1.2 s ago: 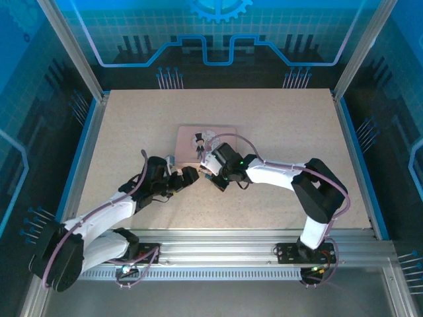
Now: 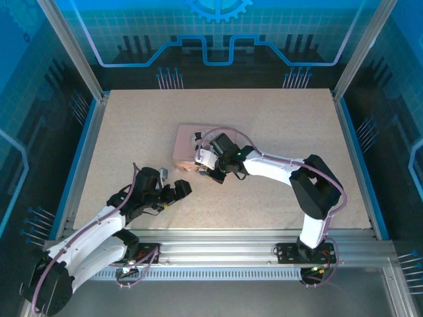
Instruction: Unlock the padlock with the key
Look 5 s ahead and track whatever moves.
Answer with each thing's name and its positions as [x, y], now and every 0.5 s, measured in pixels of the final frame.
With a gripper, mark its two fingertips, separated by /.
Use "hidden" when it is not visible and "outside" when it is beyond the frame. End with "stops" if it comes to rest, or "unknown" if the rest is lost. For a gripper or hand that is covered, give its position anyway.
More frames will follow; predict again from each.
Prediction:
small blue padlock with key: [204, 173] [207, 175] [211, 176] hidden hidden hidden [280, 175] stops
robot's left gripper: [174, 199]/[190, 190] [173, 201]/[190, 191] [173, 202]/[190, 192] [175, 201]/[191, 191] [176, 200]/[192, 190] [177, 199]/[192, 189] [176, 199]/[192, 189] [163, 165]/[183, 158] [125, 157]/[148, 151] [131, 153]/[153, 149] [133, 149]/[156, 147]
robot's right gripper: [208, 172]/[208, 172] [206, 174]/[206, 174] [209, 176]/[209, 175] [225, 172]/[225, 171] [266, 158]/[267, 157] [279, 161]/[280, 161] [265, 156]/[274, 154] [268, 144]/[293, 143] [282, 152]/[307, 151] [275, 153]/[298, 151] [277, 149]/[299, 148]

